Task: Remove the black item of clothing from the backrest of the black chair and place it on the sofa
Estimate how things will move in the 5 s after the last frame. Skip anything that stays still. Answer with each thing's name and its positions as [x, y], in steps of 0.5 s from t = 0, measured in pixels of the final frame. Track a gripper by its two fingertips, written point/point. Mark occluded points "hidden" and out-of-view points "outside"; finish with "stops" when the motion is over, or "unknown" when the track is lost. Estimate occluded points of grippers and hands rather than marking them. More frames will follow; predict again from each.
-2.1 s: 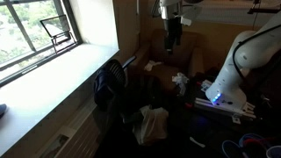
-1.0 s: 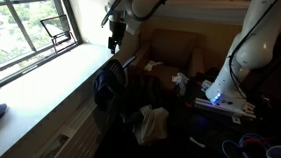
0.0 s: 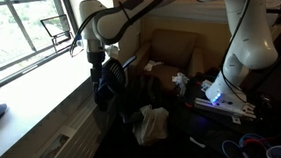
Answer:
black garment: [107, 88] [107, 88] [107, 88] [107, 88] [107, 88] [107, 88] [105, 87] [89, 81] [79, 70] [85, 50] [96, 27]
gripper: [99, 78]/[97, 86] [97, 77]/[95, 86] [98, 82]/[96, 92] [100, 82]/[98, 91] [100, 84]/[98, 91] [98, 87]/[98, 89] [95, 86]/[95, 86] [61, 56]/[61, 57] outside outside outside

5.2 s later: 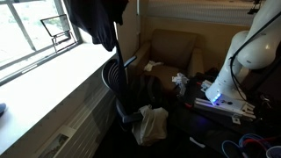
black garment: [100, 18] [107, 26] [123, 23] [144, 20] [139, 18] [148, 21] [166, 25] [170, 33] [171, 42] [165, 59] [159, 73]
gripper: outside outside outside outside outside outside outside outside [172, 2]/[172, 2] [173, 4]/[172, 4] [181, 13]/[177, 15]

